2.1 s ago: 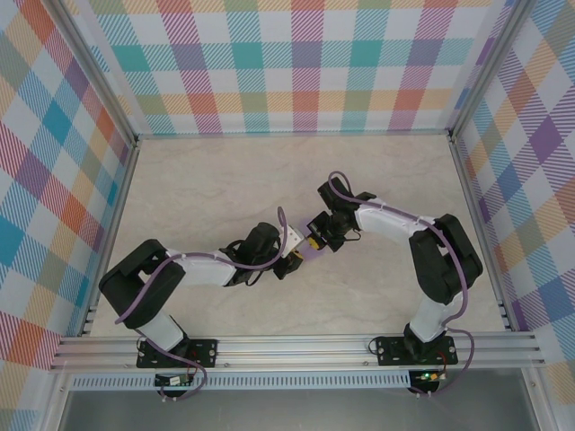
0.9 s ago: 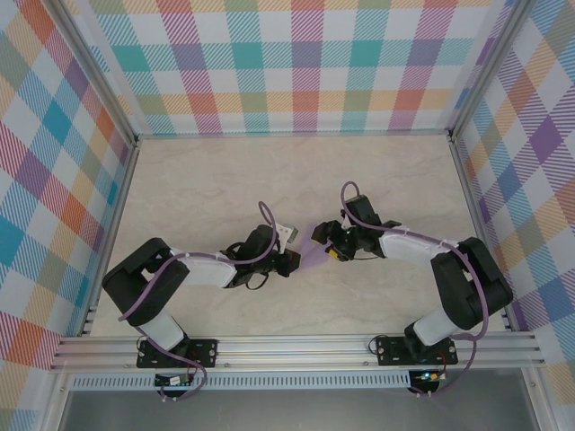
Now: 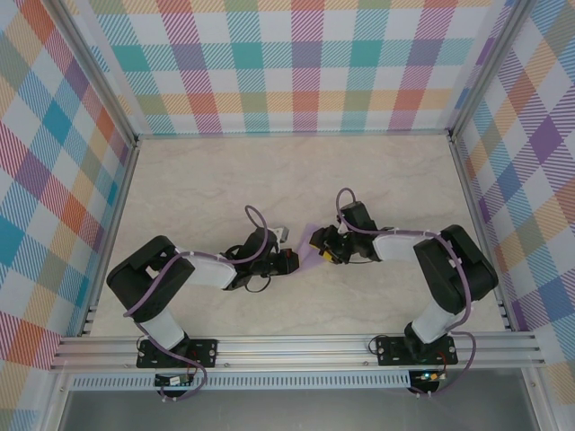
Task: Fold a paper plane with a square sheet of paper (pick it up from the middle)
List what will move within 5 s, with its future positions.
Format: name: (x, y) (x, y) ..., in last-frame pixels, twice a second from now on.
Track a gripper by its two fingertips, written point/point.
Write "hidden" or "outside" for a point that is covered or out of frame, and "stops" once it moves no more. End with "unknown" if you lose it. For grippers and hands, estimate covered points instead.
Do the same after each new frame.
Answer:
robot's left gripper: (298, 260)/(298, 260) (297, 261)/(302, 260) (300, 259)/(306, 258) (289, 248)/(298, 246) (293, 257)/(302, 254) (301, 258)/(307, 256) (302, 257)/(309, 255) (296, 252)/(302, 250) (303, 254)/(306, 253) (300, 256)/(301, 255) (299, 256)/(300, 256)

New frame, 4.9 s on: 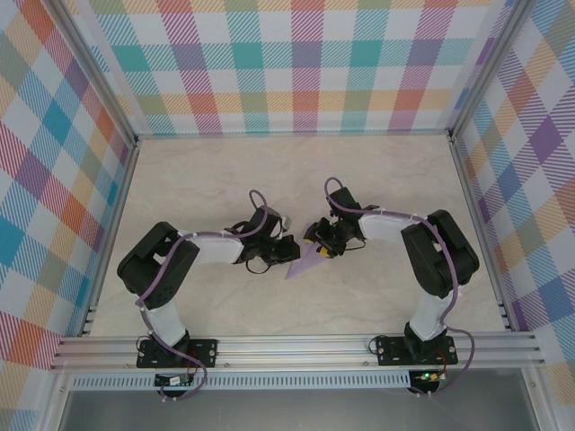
robot's left gripper: (300, 256)/(300, 256) (299, 256)/(300, 256) (292, 246)/(300, 243) (299, 255)/(302, 254) (306, 253)/(306, 253) (310, 253)/(310, 253) (310, 255)/(310, 255) (311, 255)/(311, 255) (310, 255)/(312, 254) (303, 247)/(307, 245) (309, 255)/(310, 255)
robot's right gripper: (308, 242)/(319, 251) (310, 243)/(320, 251) (310, 243)/(320, 251) (310, 243)/(320, 251) (319, 243)/(332, 250) (315, 246)/(328, 253) (314, 243)/(327, 250) stops

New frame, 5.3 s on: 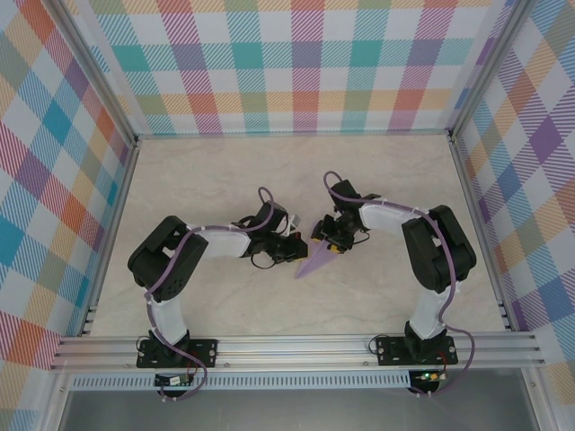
robot's right gripper: (317, 241)/(330, 248) (318, 242)/(330, 249) (318, 242)/(330, 249) (319, 244)/(330, 250) (318, 243)/(330, 249) (320, 237)/(334, 243) (320, 246)/(320, 246) (313, 252)/(313, 252) (315, 252)/(315, 252) (318, 238)/(318, 238) (316, 245)/(316, 245)

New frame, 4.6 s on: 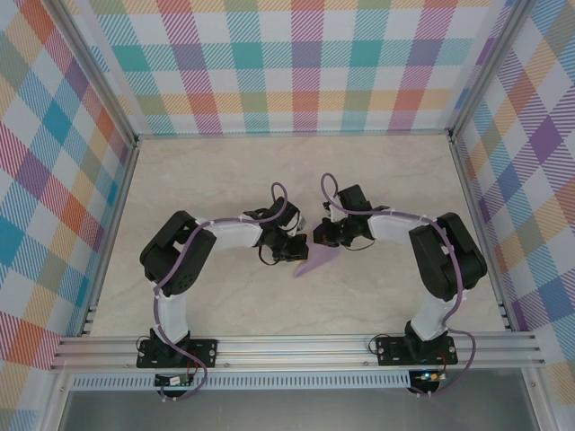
robot's left gripper: (305, 261)/(305, 261) (305, 261)/(305, 261) (305, 261)/(305, 261) (305, 260)/(305, 260) (305, 260)/(305, 260) (309, 256)/(310, 255) (307, 269)/(308, 268) (305, 272)/(306, 271) (305, 273)/(306, 272) (303, 275)/(303, 275) (297, 273)/(297, 273)
robot's right gripper: (314, 240)/(314, 240) (320, 242)/(320, 242) (347, 220)/(347, 220) (315, 239)/(315, 239) (315, 247)/(315, 247) stops

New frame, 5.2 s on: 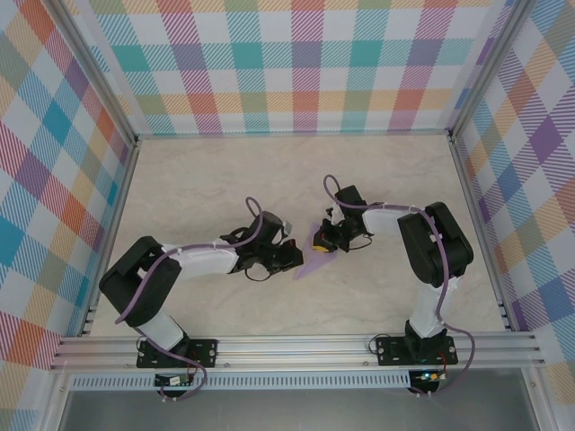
purple folded paper: (319, 249) (319, 249) (319, 249) (319, 249) (319, 248) (319, 248) (318, 249) (317, 251) (316, 251) (312, 241) (307, 224)
robot's left gripper: (303, 263)/(303, 263) (299, 272)/(299, 272) (299, 272)/(299, 272) (298, 272)/(298, 272) (298, 273)/(298, 273) (298, 273)/(298, 273) (300, 271)/(301, 271) (278, 241)/(299, 235) (257, 238)/(282, 225) (258, 241)/(279, 224) (274, 242)/(288, 224)
robot's right gripper: (314, 248)/(314, 248) (314, 248)/(314, 248) (307, 249)/(307, 249) (303, 263)/(303, 263) (309, 251)/(309, 251) (329, 228)/(329, 228) (342, 208)/(347, 211) (328, 235)/(338, 245) (317, 242)/(324, 249) (310, 243)/(313, 246) (306, 216)/(306, 216)

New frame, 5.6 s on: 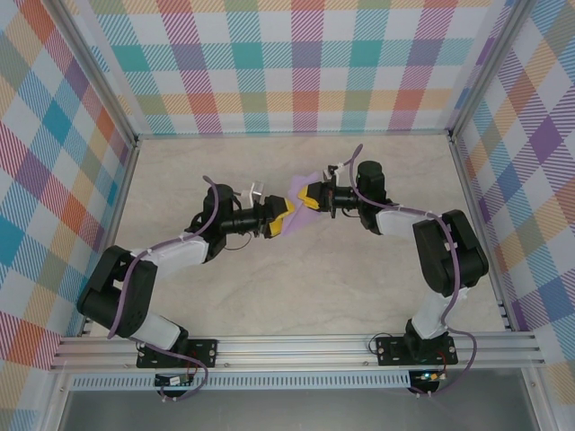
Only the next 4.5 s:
purple folded paper: (301, 203) (301, 203) (271, 204) (272, 217) (272, 230) (272, 230) (275, 232) (279, 233) (282, 236) (284, 239)
robot's left gripper: (290, 222)/(295, 210) (294, 218)/(294, 217) (268, 216)/(269, 216) (249, 225)/(253, 227) (277, 237)/(294, 240) (233, 221)/(256, 210) (223, 237)/(245, 221) (227, 240)/(250, 224) (236, 245)/(257, 227) (247, 246)/(266, 228)
robot's right gripper: (299, 195)/(299, 196) (299, 197)/(299, 199) (310, 199)/(320, 210) (325, 214)/(338, 225) (339, 221)/(354, 231) (287, 242)/(296, 243) (268, 242)/(276, 243) (284, 251)/(291, 249) (282, 242)/(290, 241) (286, 245)/(293, 245)

